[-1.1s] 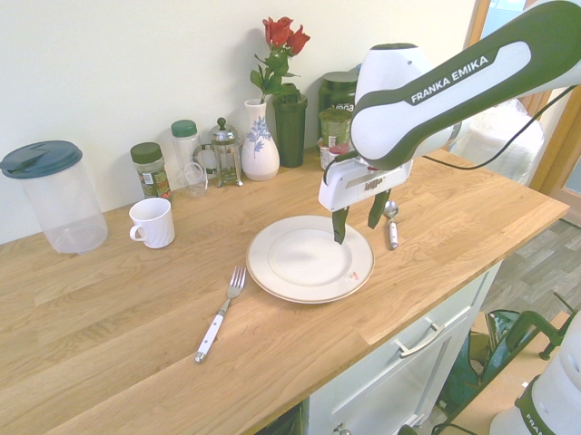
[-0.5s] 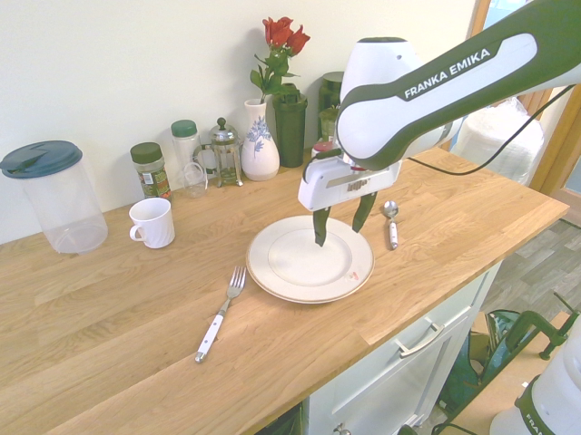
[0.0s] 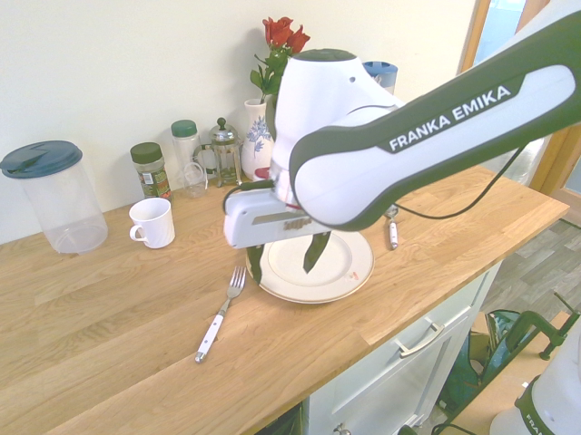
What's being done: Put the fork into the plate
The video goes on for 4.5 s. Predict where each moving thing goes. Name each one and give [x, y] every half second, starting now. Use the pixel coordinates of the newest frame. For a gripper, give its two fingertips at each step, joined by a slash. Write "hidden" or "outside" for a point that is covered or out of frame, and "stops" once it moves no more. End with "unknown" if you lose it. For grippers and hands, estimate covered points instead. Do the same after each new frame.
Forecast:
white-handled fork: [221, 314] [221, 314] [221, 314] [221, 314] [217, 314] [211, 303] [245, 283] [299, 258] [315, 250] [317, 251]
robot gripper: [259, 284]/[307, 273] [202, 328]/[258, 327] [185, 322]/[236, 326] [190, 328]/[228, 330] [203, 327]/[217, 329] [201, 317]/[211, 319] [237, 298]/[247, 299] [291, 272]/[301, 273] [307, 263]/[317, 265] [309, 265]/[318, 266]

